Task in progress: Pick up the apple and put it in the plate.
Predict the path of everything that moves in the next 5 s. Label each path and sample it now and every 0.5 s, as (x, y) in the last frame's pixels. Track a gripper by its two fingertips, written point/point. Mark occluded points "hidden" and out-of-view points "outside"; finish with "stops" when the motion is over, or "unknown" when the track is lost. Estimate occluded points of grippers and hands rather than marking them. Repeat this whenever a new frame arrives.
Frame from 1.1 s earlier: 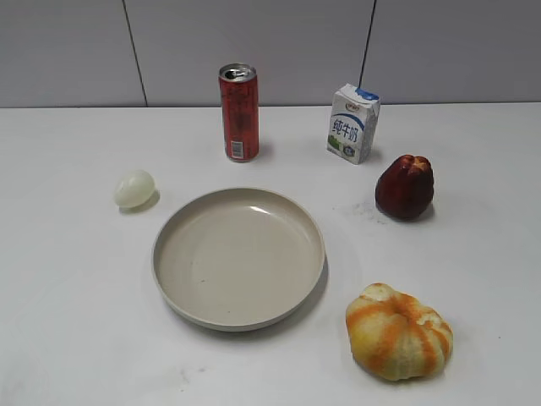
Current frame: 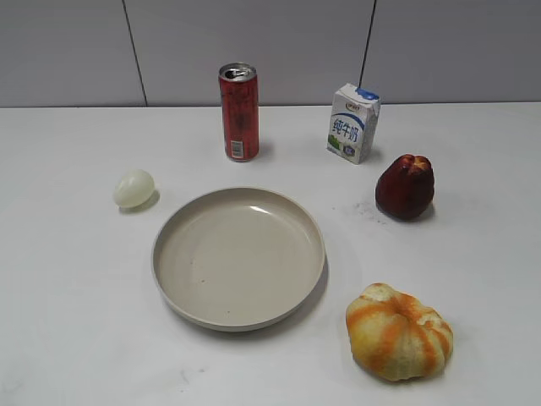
dark red apple: (405, 188) (405, 188) (405, 188) (404, 188) (400, 181) (328, 184) (256, 214) (251, 237) stops
robot's right gripper: outside (479, 164)/outside (398, 143)/(447, 145) (387, 173)/(432, 175) (389, 179)/(431, 181) (319, 166)/(362, 160) (226, 211)/(268, 190) (230, 241)/(273, 218) (244, 177)/(290, 161) (368, 123)/(411, 117) (481, 145)/(533, 147)

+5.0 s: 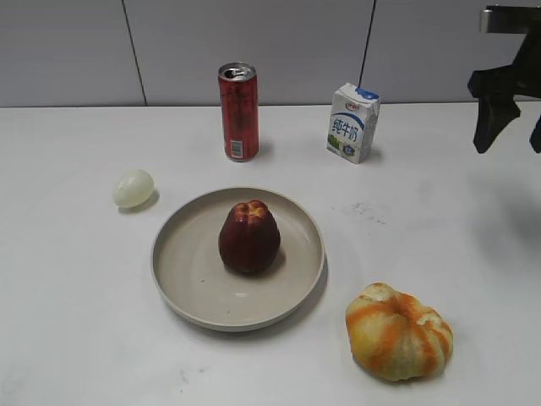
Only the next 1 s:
robot's right gripper: (477, 142)/(528, 143) (539, 221)/outside outside

